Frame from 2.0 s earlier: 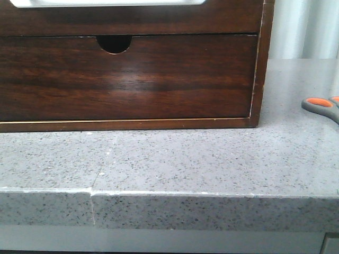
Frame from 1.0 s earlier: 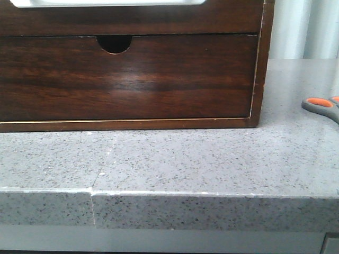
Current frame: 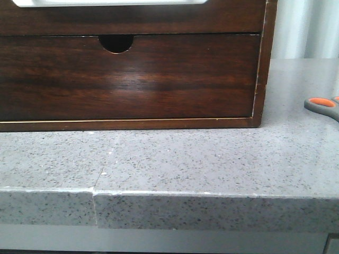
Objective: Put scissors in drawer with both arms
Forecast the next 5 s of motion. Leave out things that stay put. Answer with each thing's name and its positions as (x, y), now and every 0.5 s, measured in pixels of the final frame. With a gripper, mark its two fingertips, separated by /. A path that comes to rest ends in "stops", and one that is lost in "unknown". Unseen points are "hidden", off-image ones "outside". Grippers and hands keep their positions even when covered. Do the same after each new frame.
wooden drawer with white handle: (126, 15) (127, 15) (127, 15) (129, 14) (130, 15) (128, 14) (130, 17) (150, 22) (160, 22) (156, 22) (155, 22)
left gripper: outside outside (46, 22)/(40, 26) (55, 1)/(53, 5) (24, 0)/(22, 3) outside outside outside outside outside outside

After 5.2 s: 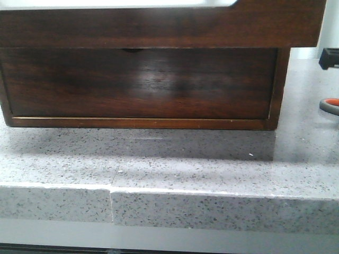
grey and orange scissors: (333, 107) (332, 106) (337, 85) hidden hidden hidden hidden hidden hidden hidden hidden

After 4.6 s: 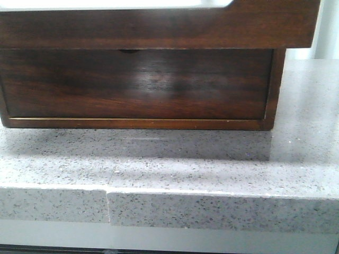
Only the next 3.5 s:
wooden drawer with white handle: (151, 22) (151, 22) (156, 22) (158, 22) (155, 22) (148, 22) (143, 22) (140, 22)

